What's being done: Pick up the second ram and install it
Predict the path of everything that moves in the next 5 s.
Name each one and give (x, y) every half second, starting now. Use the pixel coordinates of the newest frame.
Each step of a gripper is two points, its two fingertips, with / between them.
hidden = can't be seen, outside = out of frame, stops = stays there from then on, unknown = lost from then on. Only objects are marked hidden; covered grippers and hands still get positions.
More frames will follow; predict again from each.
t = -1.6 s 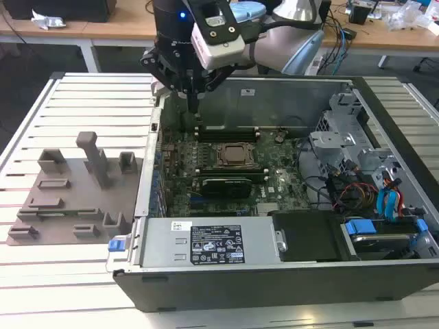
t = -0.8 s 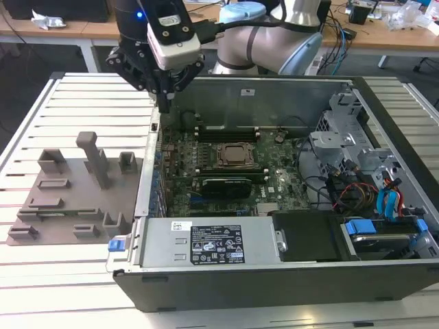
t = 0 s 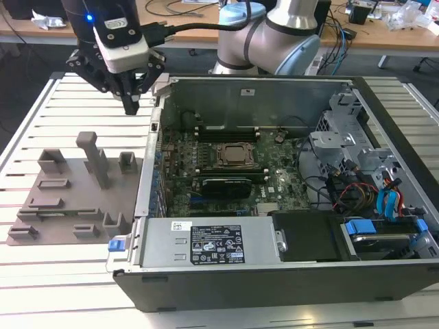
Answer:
gripper: (134, 111)/(133, 111) (129, 111)/(129, 111) (118, 111)/(118, 111) (107, 111)/(107, 111) (92, 111)/(92, 111) (80, 112)/(80, 112) (60, 117)/(60, 117) (44, 132)/(43, 132) (36, 140)/(36, 140) stops

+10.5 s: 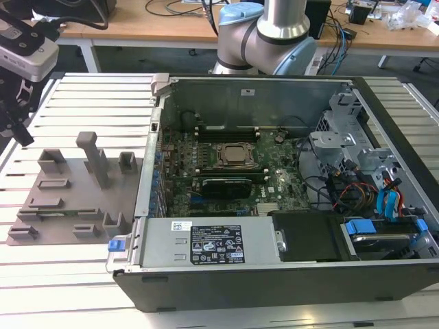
gripper: (30, 140)/(30, 140) (30, 140)/(29, 141) (29, 140)/(29, 141) (28, 141)/(28, 141) (28, 141)/(27, 141) (27, 141)/(27, 141) (26, 142)/(26, 142) (26, 142)/(26, 142) (26, 142)/(26, 142) (29, 137)/(23, 147) (30, 136)/(22, 149)

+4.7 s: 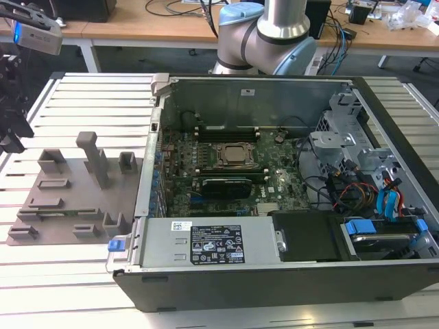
gripper: (30, 135)/(22, 149) (31, 136)/(22, 150) (31, 138)/(23, 151) (33, 140)/(25, 154) (35, 144)/(28, 157) (39, 149)/(31, 163) (41, 154)/(34, 167) (43, 156)/(36, 169) (46, 160)/(39, 173) (48, 164)/(42, 177) (50, 166)/(43, 179)

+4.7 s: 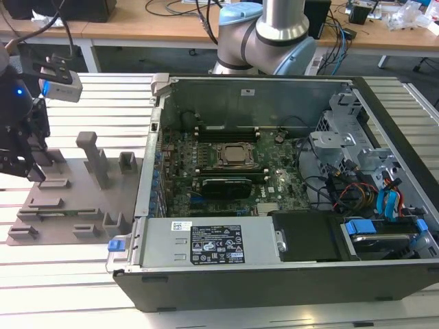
gripper: (49, 165)/(42, 178) (50, 168)/(44, 181) (52, 170)/(46, 183) (53, 172)/(47, 185) (55, 175)/(49, 188) (56, 177)/(50, 190) (58, 179)/(52, 192) (59, 181)/(54, 194) (60, 183)/(55, 196) (62, 186)/(57, 199) (64, 193)/(59, 205)

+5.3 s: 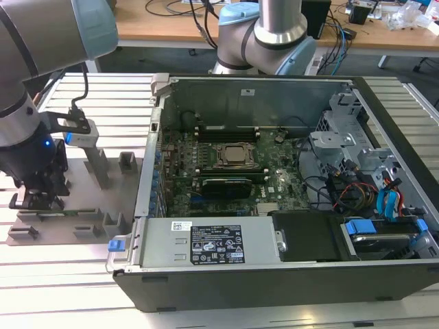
gripper: (65, 194)/(60, 207) (67, 197)/(62, 210) (69, 202)/(64, 214) (67, 204)/(63, 217) (65, 205)/(61, 217) (70, 205)/(66, 217) (66, 205)/(62, 217) (63, 205)/(59, 218) (62, 209)/(60, 214) stops

